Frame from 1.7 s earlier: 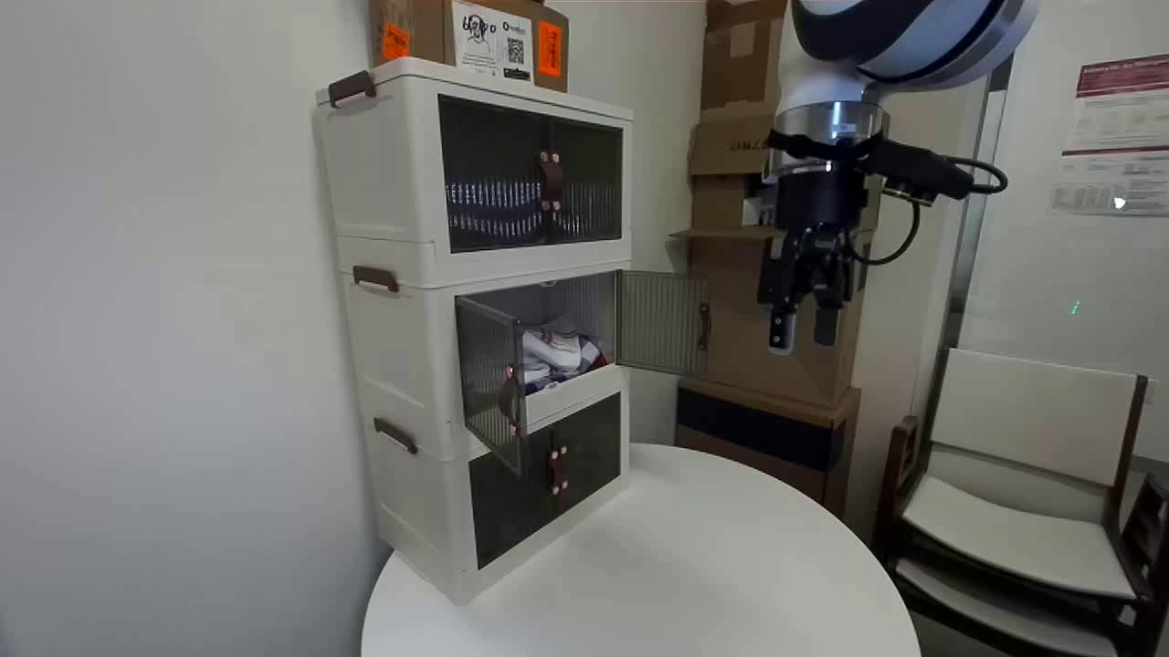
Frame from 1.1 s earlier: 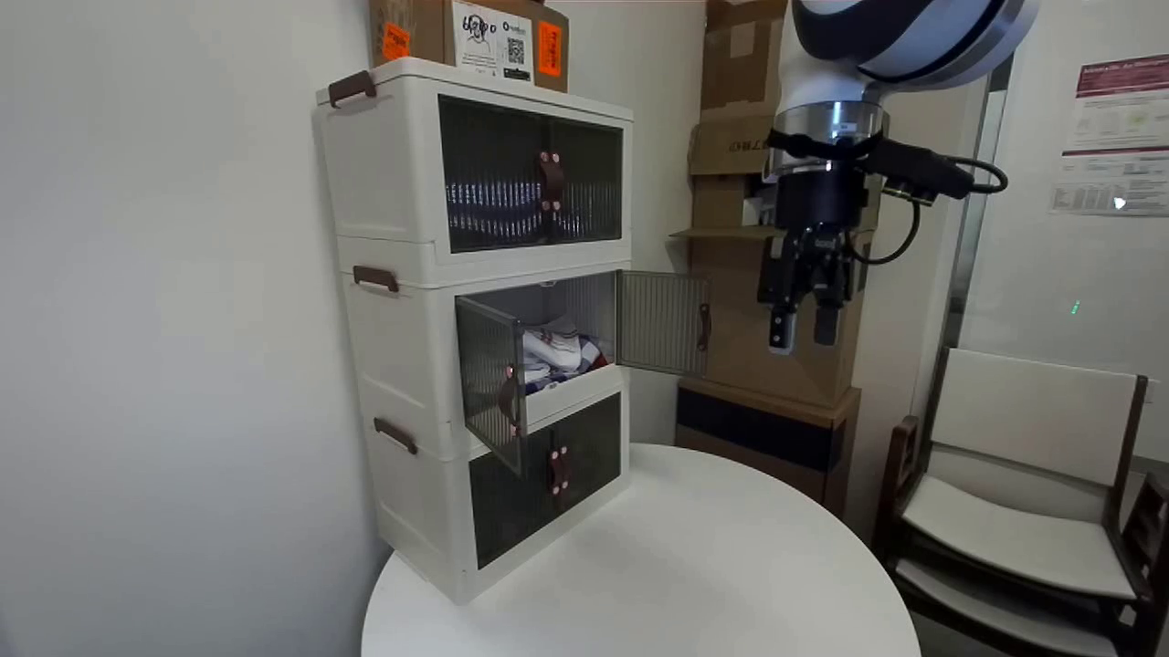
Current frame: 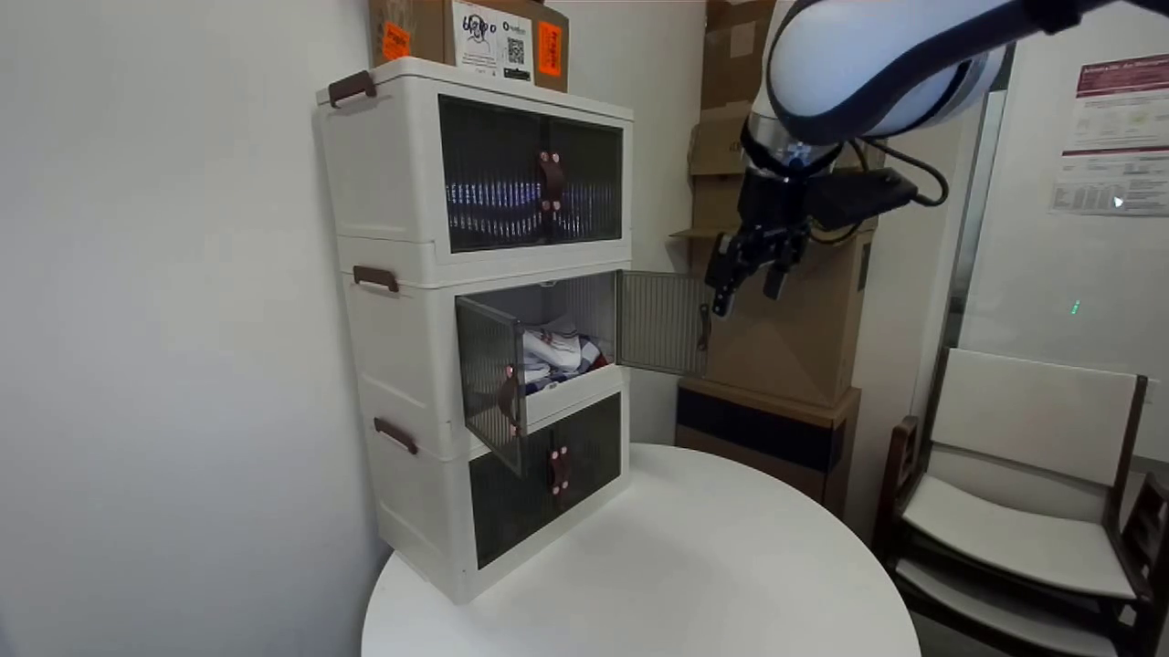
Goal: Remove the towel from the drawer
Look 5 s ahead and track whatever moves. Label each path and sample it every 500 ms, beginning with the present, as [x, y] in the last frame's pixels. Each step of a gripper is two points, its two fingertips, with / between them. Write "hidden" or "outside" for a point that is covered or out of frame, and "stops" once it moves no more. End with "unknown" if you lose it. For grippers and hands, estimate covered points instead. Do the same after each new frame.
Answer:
gripper: [768, 296]/[723, 316] [745, 284]/[699, 307] [744, 283]/[698, 306] [745, 294]/[698, 313] [715, 310]/[675, 330] [679, 306]/[644, 330] [679, 309]/[644, 332] [637, 338]/[603, 363] [609, 353]/[579, 380] [584, 333]/[556, 362] [576, 325]/[548, 353]

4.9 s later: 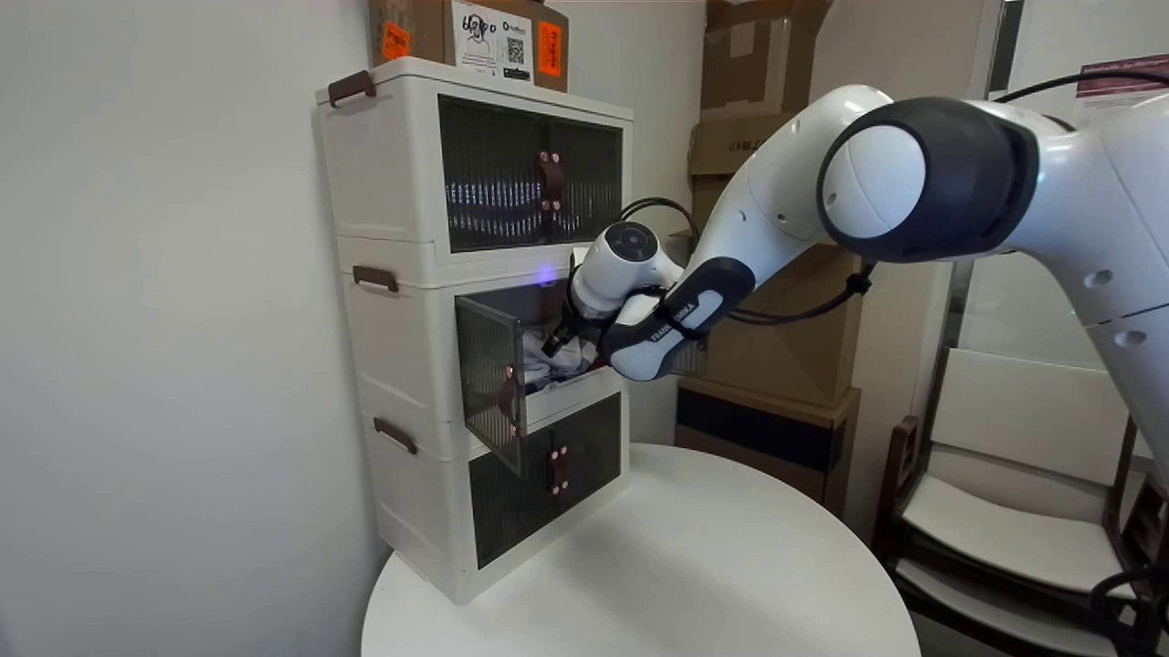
gripper: [575, 325]/[548, 353] [577, 332]/[547, 355] [572, 338]/[537, 356] [577, 348]/[539, 357] [580, 352]/[541, 359] [587, 351]/[548, 354] [595, 355]/[558, 357] [564, 349]/[541, 350] [547, 345]/[544, 346] [543, 349]/[541, 349] [529, 331]/[527, 331]

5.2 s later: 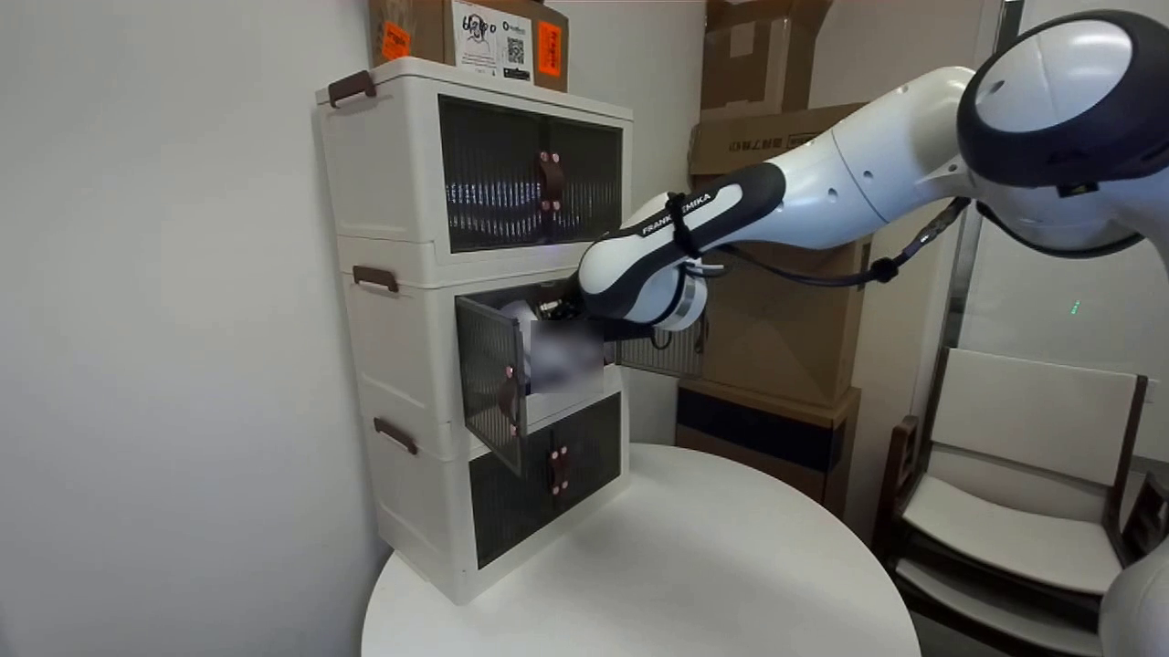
white towel with red stripes: [548, 347] [566, 371] [608, 376] [688, 383] [712, 402] [732, 428] [747, 444] [762, 460] [763, 486] [753, 521] [743, 556]
gripper: [538, 334]/[535, 334] [587, 364]/[585, 365] [634, 358]/[632, 359] [701, 337]/[699, 338] [720, 361]/[718, 362] [735, 386]/[732, 386] [744, 416]/[741, 416] [761, 426]/[757, 426] [753, 430]/[750, 430] [759, 447]/[731, 452] [733, 421]/[685, 430]

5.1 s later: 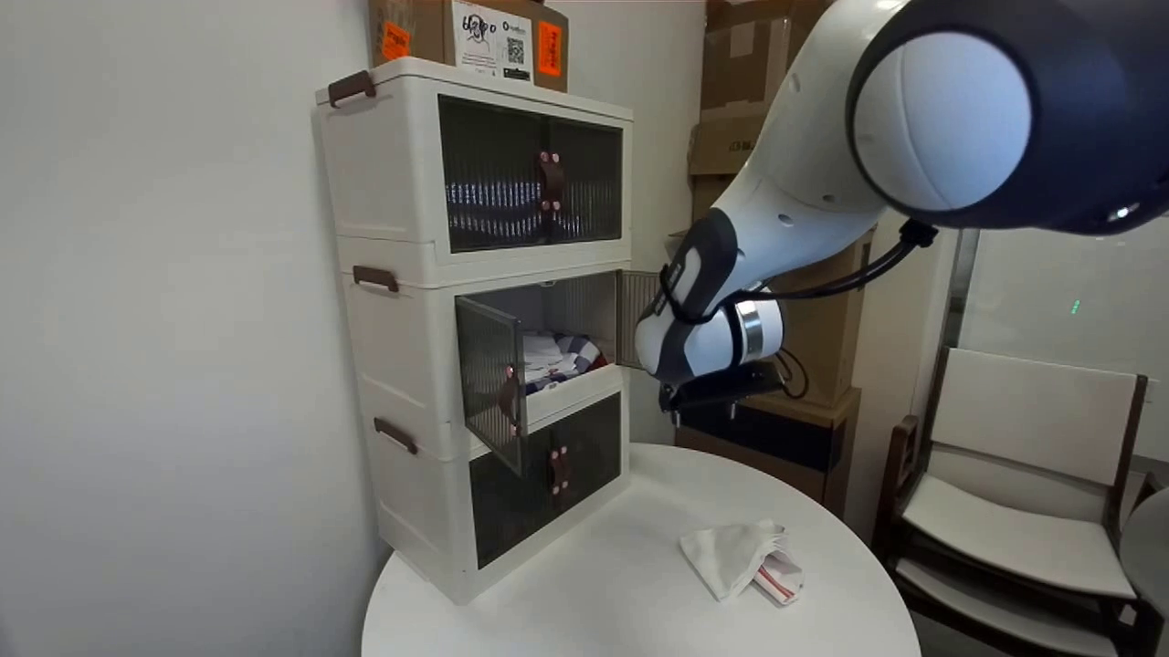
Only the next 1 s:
gripper: [728, 415]/[679, 425] [700, 387]/[655, 395] [698, 384]/[659, 388]

